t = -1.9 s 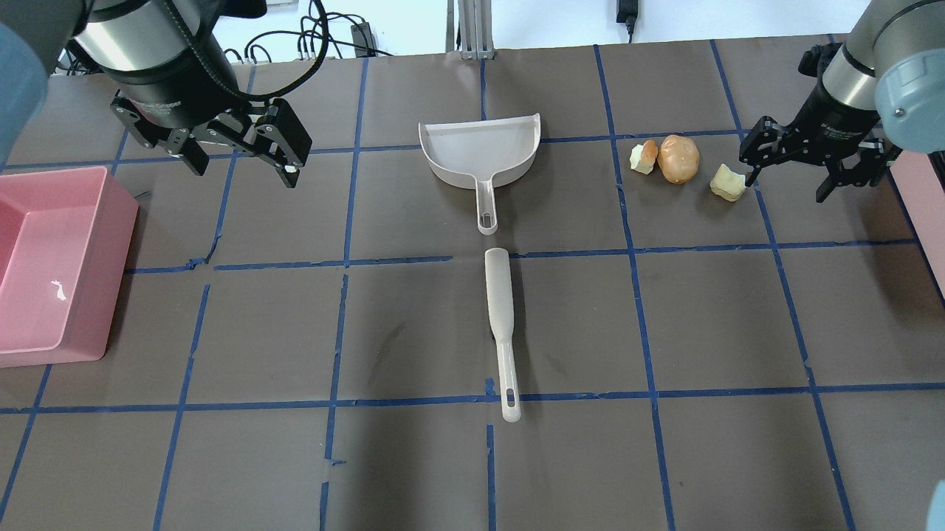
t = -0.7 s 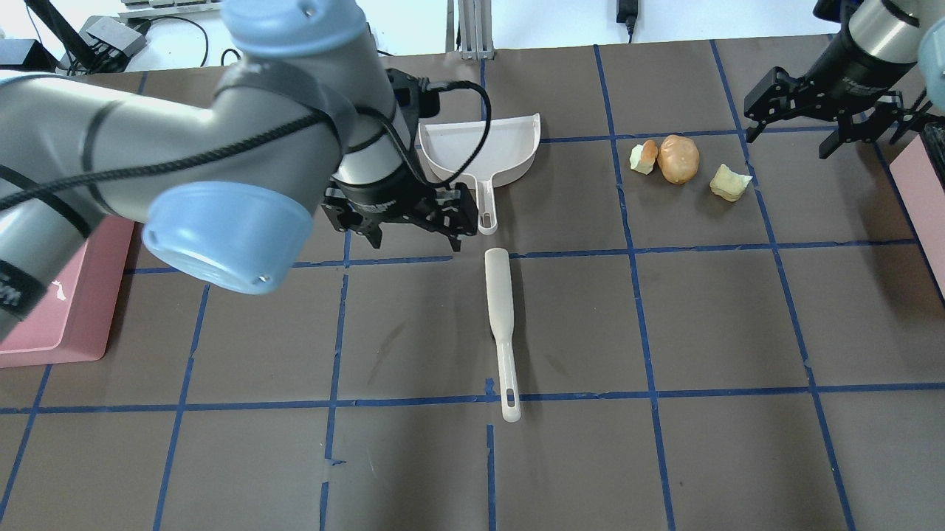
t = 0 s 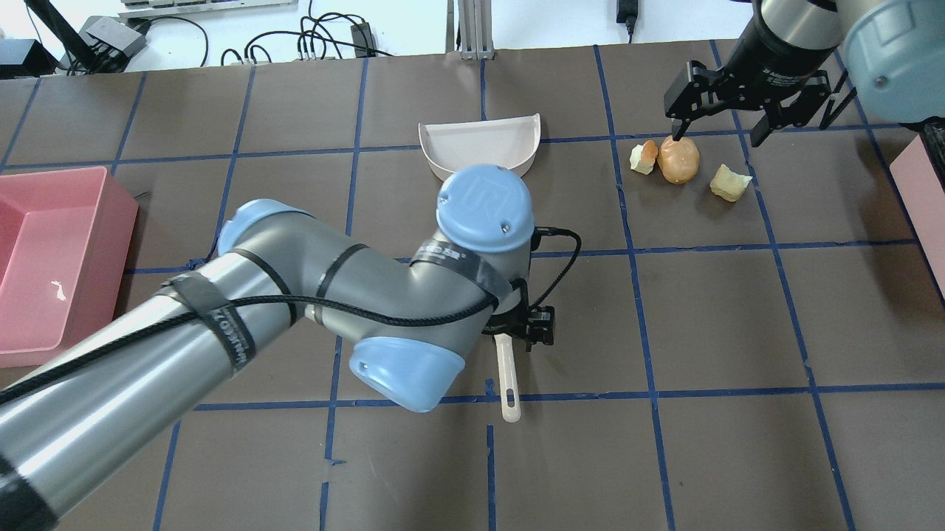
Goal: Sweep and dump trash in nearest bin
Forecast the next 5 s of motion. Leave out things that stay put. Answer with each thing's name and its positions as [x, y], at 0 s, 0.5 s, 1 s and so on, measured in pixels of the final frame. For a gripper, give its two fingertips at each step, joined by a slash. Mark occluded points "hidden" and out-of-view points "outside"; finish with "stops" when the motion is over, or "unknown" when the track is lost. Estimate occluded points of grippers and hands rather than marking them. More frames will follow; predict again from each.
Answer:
white hand brush: [502, 329] [502, 329] [504, 329] [513, 330] [505, 327] [470, 321] [432, 296] [394, 272] [362, 221] [377, 112] [359, 96]
white dustpan: [481, 158] [481, 158] [481, 158] [481, 158] [481, 158] [481, 158] [481, 158] [481, 158] [479, 158] [489, 154] [576, 144]
robot's left gripper: [470, 343]/[531, 353] [483, 367]/[540, 379] [495, 378]/[523, 384] [502, 380]/[514, 383] [490, 383]/[504, 386] [455, 394]/[469, 396] [402, 380]/[418, 381] [364, 326]/[381, 325] [347, 259]/[365, 258] [366, 172]/[383, 172] [340, 160]/[357, 158]
robot's right gripper: [672, 138]/[744, 144] [669, 154]/[741, 158] [660, 155]/[731, 159] [569, 150]/[631, 149] [497, 159]/[553, 154] [457, 181]/[510, 176] [455, 196]/[507, 191] [460, 204]/[502, 200] [474, 208]/[493, 206] [494, 191]/[513, 189] [600, 164]/[620, 159]

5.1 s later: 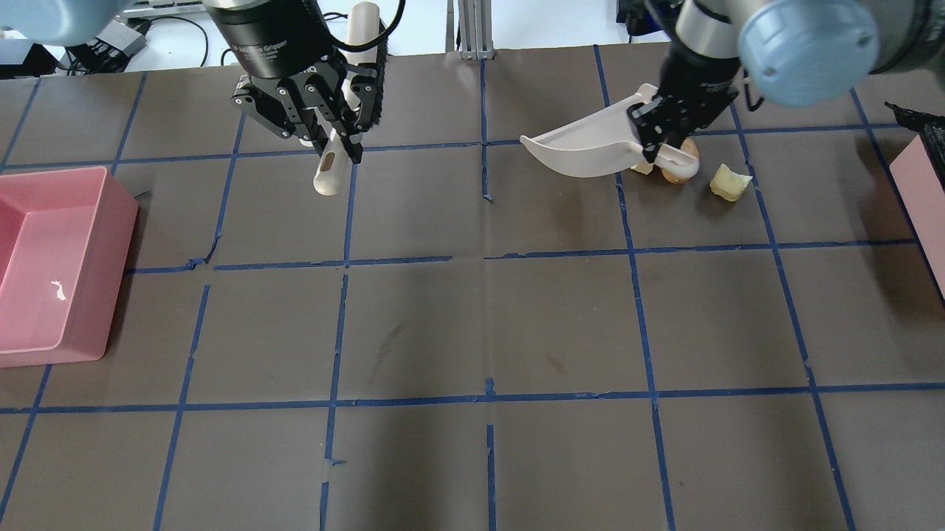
white hand brush: [351, 94] [352, 96] [353, 98] [354, 99] [355, 101] [369, 105] [469, 119] [558, 138] [590, 149] [621, 160] [648, 169]
white dustpan: [602, 142] [736, 139] [813, 153] [849, 179] [875, 199] [864, 199] [846, 208] [833, 206] [822, 205] [811, 204] [802, 204]
robot's left gripper: [338, 159]/[355, 158] [338, 161]/[355, 159] [339, 162]/[356, 161] [341, 163]/[358, 162] [341, 164]/[359, 163] [355, 167]/[372, 165] [465, 176]/[480, 174] [565, 197]/[579, 194] [614, 213]/[626, 210] [639, 214]/[650, 210] [650, 213]/[661, 210]
robot's right gripper: [645, 159]/[665, 153] [830, 149]/[847, 136] outside outside outside outside outside outside [929, 202]/[927, 186] [917, 200]/[915, 185] [909, 202]/[907, 187]

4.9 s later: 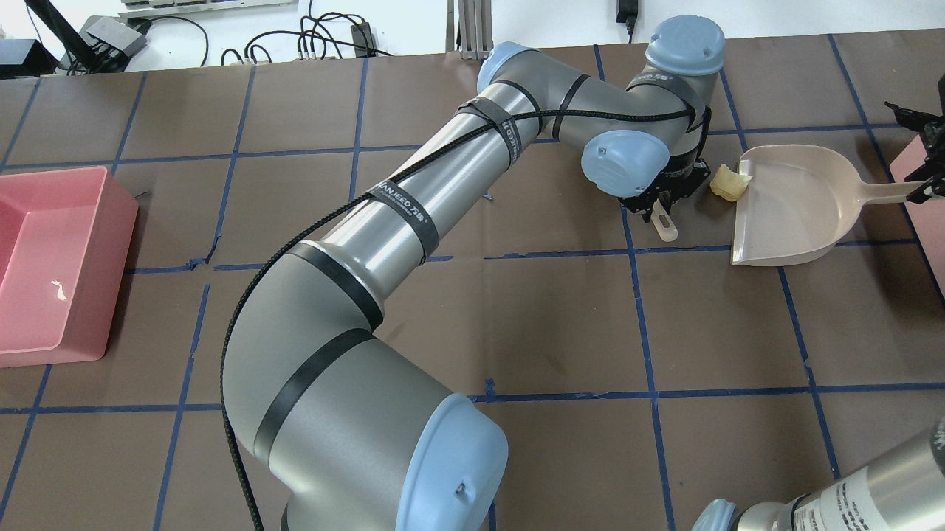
white hand brush: [644, 168] [659, 172] [674, 175] [701, 187] [737, 206] [767, 222] [764, 232] [760, 238] [755, 237] [745, 225] [722, 222]
round brown bread roll: hidden hidden [716, 176] [735, 185] [769, 201] [798, 216] [796, 218] [793, 220] [790, 220] [782, 220] [762, 220]
pale yellow bread chunk: [729, 183] [734, 183] [739, 184] [761, 192] [795, 204] [824, 215] [823, 214] [821, 212] [818, 210] stops
robot's left gripper: [648, 215]/[660, 211] [650, 213]/[662, 210] [650, 218]/[662, 217] [680, 238]/[692, 240] [707, 252]/[720, 256] [732, 265]/[744, 270] [731, 281]/[744, 286] [723, 295]/[736, 299] [723, 290]/[737, 294] [712, 278]/[726, 281] [686, 280]/[699, 283]
robot's right gripper: [911, 201]/[909, 185] [905, 205]/[903, 190] [902, 210]/[899, 195] [900, 213]/[898, 198] [900, 215]/[898, 200] [896, 213]/[893, 198] [893, 209]/[891, 194] [892, 203]/[890, 188] stops

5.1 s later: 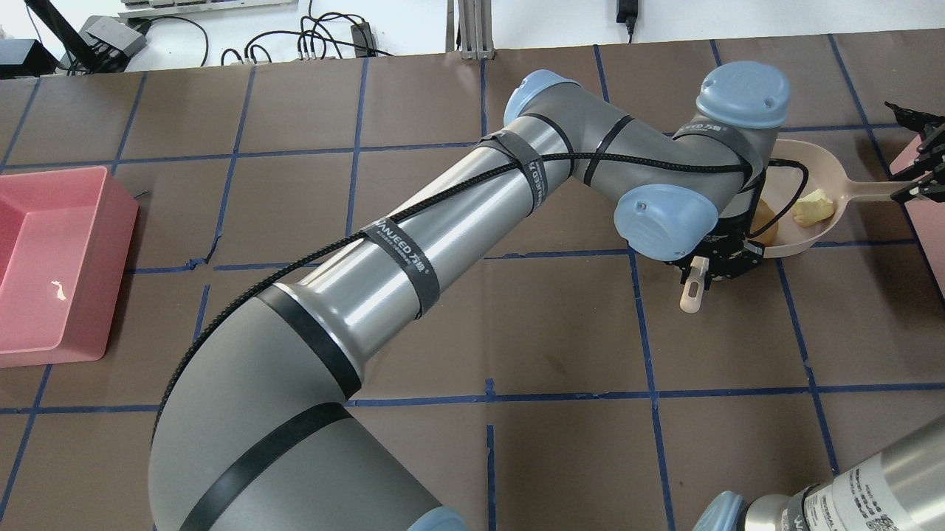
white hand brush: [716, 221] [689, 211] [691, 221] [717, 233] [746, 228] [764, 226] [764, 220] [753, 211] [742, 203] [666, 230] [551, 279]
round brown bread roll: [756, 220] [754, 222] [756, 223] [778, 224] [786, 224] [790, 225] [789, 224] [784, 222] [780, 219] [775, 217] [769, 215]
pale yellow bread chunk: [812, 208] [810, 210] [808, 211] [808, 213] [809, 213] [813, 212] [812, 208] [806, 203] [801, 198] [796, 194] [792, 191]
robot's left gripper: [683, 280]/[697, 283] [671, 266]/[684, 266] [706, 272]/[719, 268] [732, 288]/[744, 284] [734, 275]/[747, 276] [735, 270]/[748, 275] [739, 264]/[750, 271] [745, 255]/[757, 263] [708, 250]/[720, 258] [590, 275]/[603, 281] [499, 340]/[512, 343]
robot's right gripper: [894, 200]/[893, 185] [893, 201]/[892, 186] [891, 204]/[889, 189] [885, 210]/[884, 195] [886, 210]/[884, 196] [888, 212]/[887, 198] [886, 212]/[884, 198] [884, 212]/[882, 198] [879, 208]/[877, 193] [871, 203]/[869, 189] [872, 201]/[871, 187]

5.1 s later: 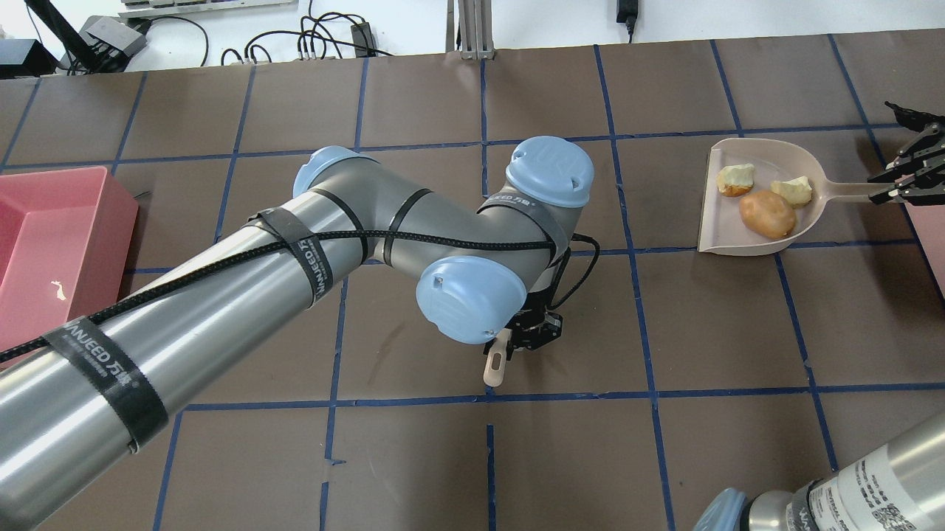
white hand brush: [520, 292] [502, 306] [490, 316] [490, 320] stops
white dustpan: [768, 196] [764, 193] [761, 190] [759, 186] [758, 183] [759, 181] [766, 181] [774, 182] [792, 184] [843, 186] [890, 207]
round brown bread roll: [768, 214] [763, 210] [760, 207] [751, 204] [744, 201] [744, 199] [751, 201] [760, 202] [779, 205] [829, 207] hidden
small bread piece with crust: [735, 178] [732, 176] [729, 173] [728, 170] [726, 167] [726, 165] [733, 164] [740, 164] [758, 164] [809, 164] hidden
pale yellow bread chunk: [791, 190] [789, 187] [786, 184] [784, 181] [783, 177] [784, 176] [792, 177] [800, 178] [819, 182] [875, 185] hidden
robot's left gripper: [492, 348]/[505, 351] [480, 365]/[493, 367] [476, 374]/[489, 376] [477, 380]/[490, 381] [482, 373]/[495, 374] [483, 377]/[496, 377] [477, 376]/[499, 377] [469, 366]/[513, 368] [470, 333]/[519, 335] [447, 275]/[510, 280] [395, 210]/[465, 216]
robot's right gripper: [871, 200]/[870, 185] [867, 193]/[866, 179] [864, 189]/[863, 174] [862, 184]/[862, 169] [864, 179]/[864, 164] [866, 176]/[866, 161] [879, 180]/[878, 165] [883, 180]/[882, 164] [909, 190]/[908, 174] outside outside

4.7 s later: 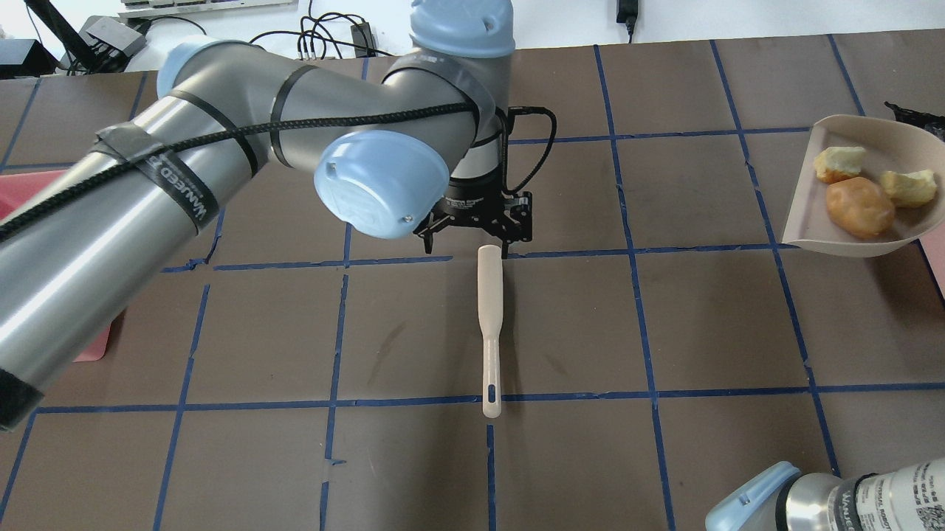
white dustpan: [874, 187] [904, 223] [934, 260] hidden hidden hidden hidden hidden hidden hidden hidden
robot's left gripper: [432, 246]/[500, 251] [341, 175]/[409, 180] [265, 169]/[337, 176] [241, 172]/[315, 185] stops

